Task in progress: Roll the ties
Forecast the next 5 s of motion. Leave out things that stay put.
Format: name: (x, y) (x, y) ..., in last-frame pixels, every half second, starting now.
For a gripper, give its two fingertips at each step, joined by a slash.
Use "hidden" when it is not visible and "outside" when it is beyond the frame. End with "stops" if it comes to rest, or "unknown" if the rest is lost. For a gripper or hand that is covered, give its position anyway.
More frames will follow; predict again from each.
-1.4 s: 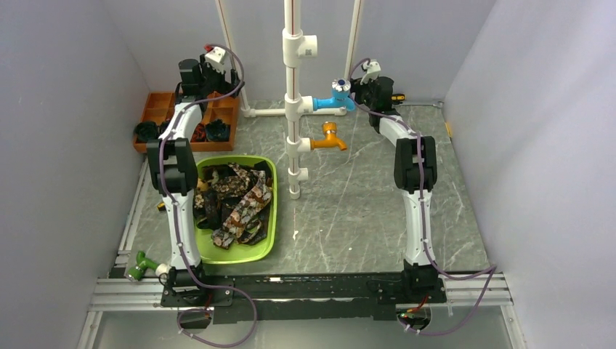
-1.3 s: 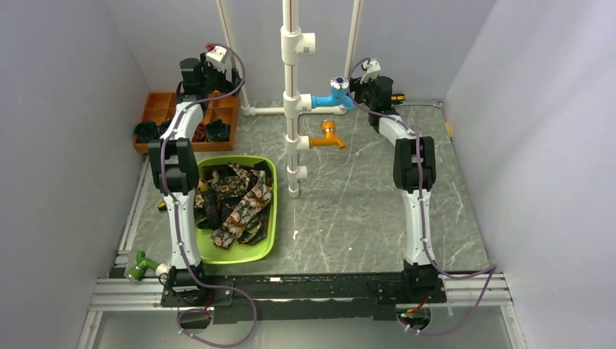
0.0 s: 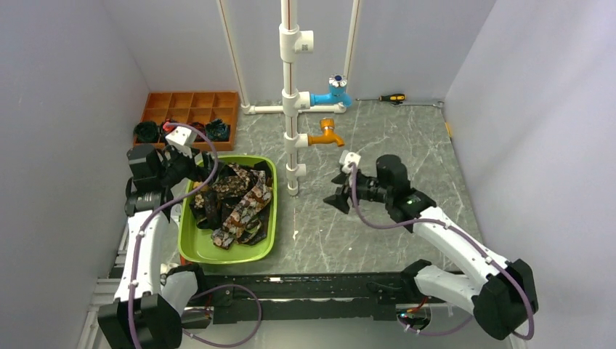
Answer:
brown floral tie: (234, 184) (235, 174) (236, 164) (237, 155) (238, 145) (240, 135) (241, 127) (241, 193) (244, 192) (236, 182) (244, 138)
robot's left gripper: (200, 151)/(223, 162) (197, 164)/(220, 175) (194, 176)/(216, 187) (207, 174)/(225, 190) (227, 182)/(233, 195) (225, 154)/(225, 154) (226, 123)/(226, 123) (213, 182)/(225, 198) (209, 195)/(220, 212) (212, 181)/(212, 181) (238, 101)/(238, 101)
robot's right gripper: (324, 199)/(331, 181) (284, 190)/(288, 175) (274, 175)/(278, 160) (276, 188)/(279, 163) (286, 189)/(291, 164) (289, 186)/(295, 160) (288, 172)/(297, 144) (289, 182)/(295, 154) (292, 192)/(297, 165) (296, 185)/(303, 160) (309, 157)/(322, 133)

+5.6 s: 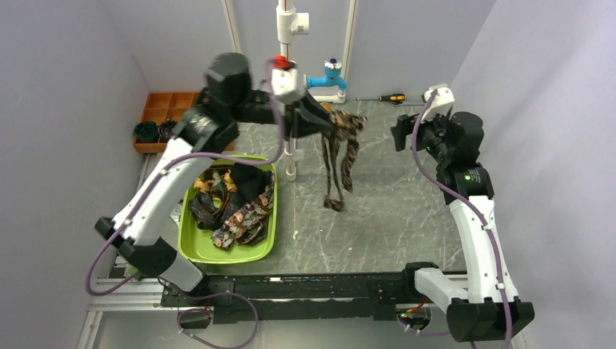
brown floral tie: (342, 147) (354, 212) (352, 213) (352, 213) (353, 213) (365, 204) (387, 186) (362, 169) (338, 152) (351, 199) (354, 212)
green plastic bin: (229, 209) (226, 208) (212, 205) (192, 205) (183, 205) stops
robot's left gripper: (334, 118)/(334, 126) (290, 198)/(290, 220) (256, 188)/(259, 206) (249, 182)/(253, 206) (266, 185)/(267, 211) (298, 210)/(292, 230) (334, 207)/(330, 230) (273, 170)/(285, 196) (245, 172)/(261, 192) (256, 189)/(262, 213) (262, 193)/(265, 214)
robot's right gripper: (392, 127)/(420, 119) (395, 162)/(418, 150) (382, 204)/(393, 187) (368, 206)/(379, 189) (363, 206)/(365, 198) (383, 180)/(383, 179) (402, 162)/(402, 162) (344, 148)/(345, 147) (361, 111)/(362, 110) (393, 208)/(396, 186) (410, 215)/(422, 196)

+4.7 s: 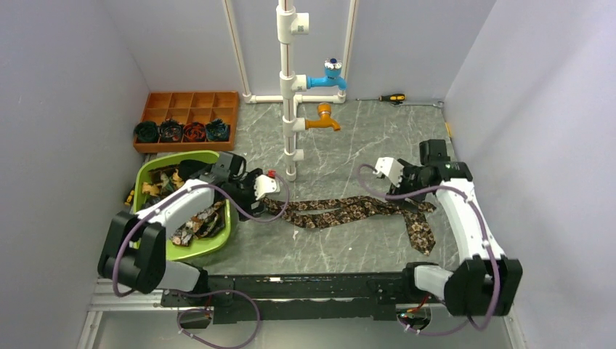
robot's left gripper: (258, 193)/(261, 215) (263, 195)/(266, 211) (264, 207)/(264, 207) (255, 187)/(255, 187) (253, 202)/(253, 203) (232, 204)/(232, 204) (234, 205)/(234, 205) (235, 200)/(236, 209) (241, 187)/(245, 212) (241, 168)/(252, 193) (243, 161)/(255, 186)
robot's right gripper: (401, 207)/(408, 184) (413, 216)/(427, 200) (414, 215)/(418, 211) (433, 178)/(434, 178) (420, 223)/(427, 198) (418, 217)/(428, 199) (430, 196)/(430, 196) (428, 200)/(438, 180) (405, 195)/(413, 192) (407, 205)/(408, 205) (427, 203)/(439, 200)

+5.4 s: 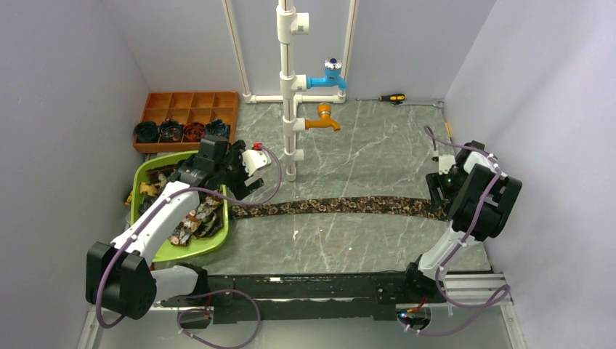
brown floral tie: (349, 205) (359, 209) (384, 215) (377, 217) (371, 219) (371, 217) (374, 217) (377, 216) (371, 213) stops
robot's left gripper: (243, 163)/(255, 187) (242, 163)/(254, 188) (244, 165)/(256, 189) (279, 209)/(279, 234) (294, 218)/(293, 234) (288, 211)/(288, 219) (280, 213)/(281, 234) (281, 191)/(286, 220) (291, 206)/(292, 232) (286, 216)/(286, 230) (282, 201)/(289, 225)
robot's right gripper: (433, 209)/(451, 206) (444, 210)/(444, 210) (460, 188)/(460, 188) (405, 205)/(406, 205) (403, 208)/(404, 208) (409, 203)/(410, 203) (412, 201)/(426, 191) (390, 199)/(400, 175) (373, 227)/(372, 204) (372, 215)/(371, 201) (370, 214)/(374, 190)

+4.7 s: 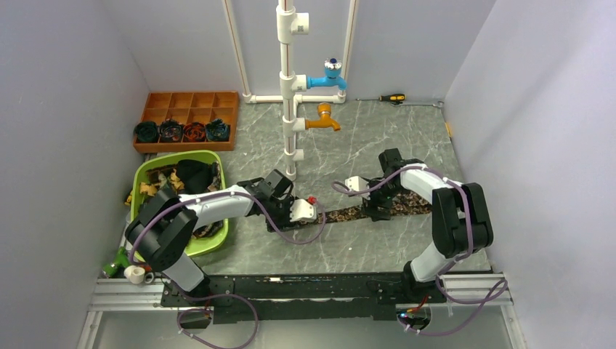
robot's left gripper: (285, 217)/(285, 230) (273, 205)/(286, 222) (272, 220)/(281, 222) (277, 223)/(282, 223) (290, 217)/(290, 217) (318, 209)/(318, 209) (319, 215)/(322, 216) (318, 214)/(320, 215) (318, 213)/(321, 214) (307, 197)/(316, 221) (307, 203)/(312, 228)
robot's right gripper: (373, 220)/(372, 200) (360, 200)/(370, 179) (336, 203)/(337, 203) (328, 205)/(328, 205) (326, 208)/(328, 208) (333, 207)/(339, 209) (333, 211)/(339, 214) (328, 208)/(333, 210) (326, 213)/(327, 213) stops

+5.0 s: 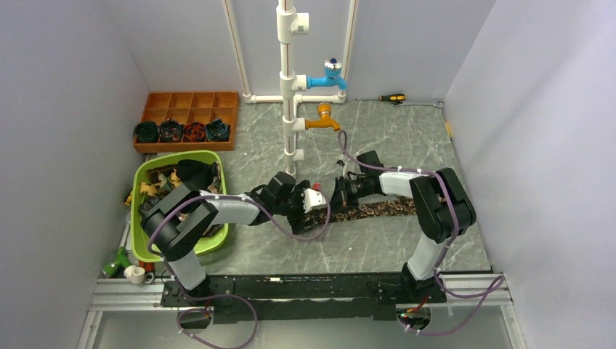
robot's left gripper: (309, 203)/(314, 227) (314, 215)/(314, 223) (310, 212)/(311, 230) (323, 211)/(324, 222) (308, 212)/(310, 232) (305, 211)/(309, 229) (304, 215)/(306, 224) (318, 209)/(319, 218) (322, 211)/(324, 221) stops
robot's right gripper: (326, 212)/(326, 212) (326, 211)/(326, 211) (327, 215)/(327, 215) (327, 214)/(327, 214) (325, 212)/(326, 212) (326, 211)/(326, 211) (326, 214)/(327, 215) (326, 214)/(326, 215) (326, 215)/(326, 215) (327, 214)/(330, 214) (335, 203)/(343, 205)

